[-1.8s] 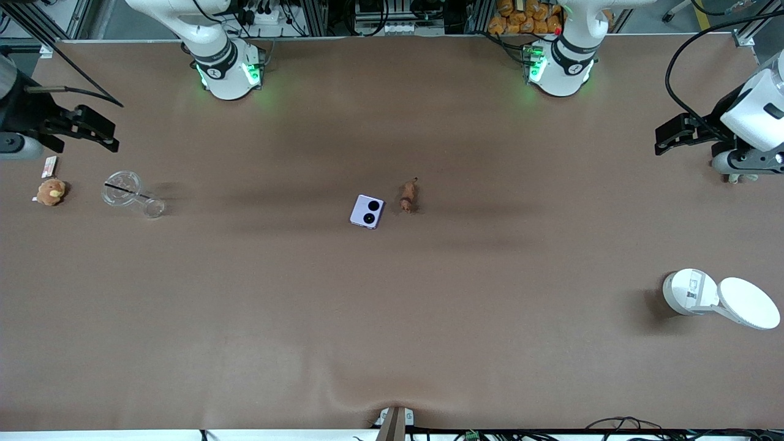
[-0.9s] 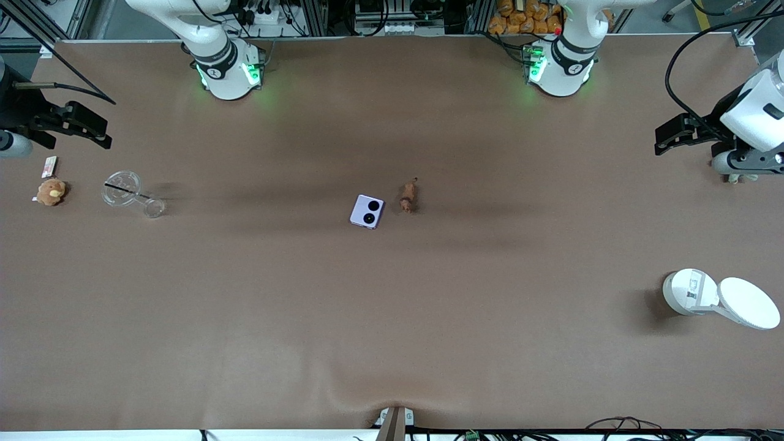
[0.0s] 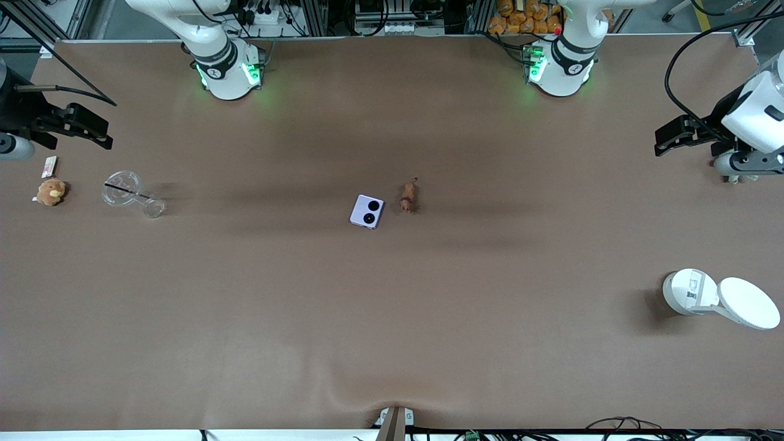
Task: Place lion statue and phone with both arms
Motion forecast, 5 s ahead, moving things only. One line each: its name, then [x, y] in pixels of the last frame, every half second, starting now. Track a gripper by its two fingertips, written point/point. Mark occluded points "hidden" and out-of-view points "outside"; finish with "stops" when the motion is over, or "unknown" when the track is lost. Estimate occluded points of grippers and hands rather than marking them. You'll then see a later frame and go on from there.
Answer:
brown lion statue: [409, 196] [409, 196] [409, 196] [409, 196] [409, 196] hidden hidden hidden hidden hidden [548, 252]
robot's left gripper: [659, 153]/[711, 151] [636, 164]/[683, 156] [532, 180]/[577, 173] [454, 180]/[496, 174] [420, 195]/[458, 194] [395, 194]/[429, 195] [393, 191]/[424, 192] [391, 193]/[422, 194] [400, 199]/[412, 199] [403, 219]/[416, 218] [493, 252]/[505, 246]
robot's right gripper: [58, 145]/[109, 144] [59, 144]/[110, 144] [59, 144]/[110, 143] [60, 143]/[111, 143] [61, 143]/[112, 143] [64, 146]/[114, 145] [66, 150]/[116, 149] [68, 150]/[118, 149] [80, 160]/[128, 159] [112, 175]/[156, 172] [174, 161]/[218, 159]

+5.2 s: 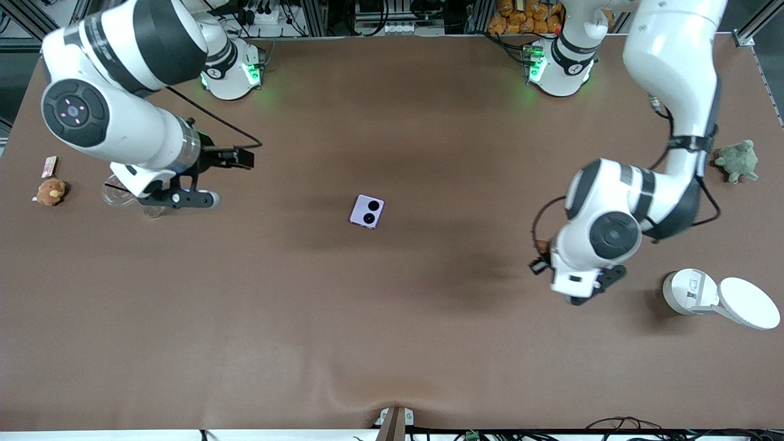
brown lion statue: [548, 252] [613, 258] hidden hidden hidden hidden [636, 304] stops
lavender flip phone: [368, 212] [368, 212] [368, 212] [368, 212] [368, 212] [368, 212] [368, 212] [368, 212] [333, 217] [281, 214] [230, 212]
robot's left gripper: [544, 262]/[556, 254] [606, 269]/[620, 266] [626, 285]/[640, 284] [638, 291]/[652, 290] [636, 302]/[650, 301] [627, 307]/[643, 305] [619, 310]/[655, 306] [625, 296]/[664, 292] [631, 270]/[675, 265] [663, 245]/[712, 240] [683, 170]/[738, 168]
robot's right gripper: [206, 163]/[248, 164] [285, 187]/[323, 194] [343, 197]/[376, 203] [346, 203]/[377, 209] [349, 206]/[378, 212] [353, 206]/[382, 212] [353, 205]/[382, 212] [355, 205]/[380, 211] [325, 204]/[350, 212] [268, 202]/[295, 207] [214, 202]/[240, 203]

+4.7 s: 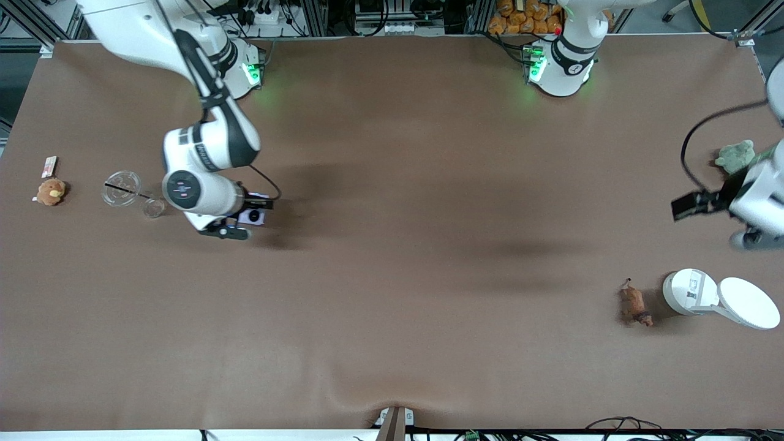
lavender flip phone: [252, 211] [211, 213] stops
robot's left gripper: [678, 218]/[729, 213] [682, 140]/[738, 142] [682, 128]/[738, 135] [683, 133]/[740, 141] stops
robot's right gripper: [240, 201]/[267, 204] [200, 205]/[225, 205] [195, 204]/[220, 204] [198, 203]/[222, 203] [198, 203]/[223, 202] [192, 204]/[221, 203] [165, 218]/[199, 214] [133, 229]/[175, 220] [101, 204]/[148, 194] [41, 151]/[95, 149] [62, 141]/[112, 142]

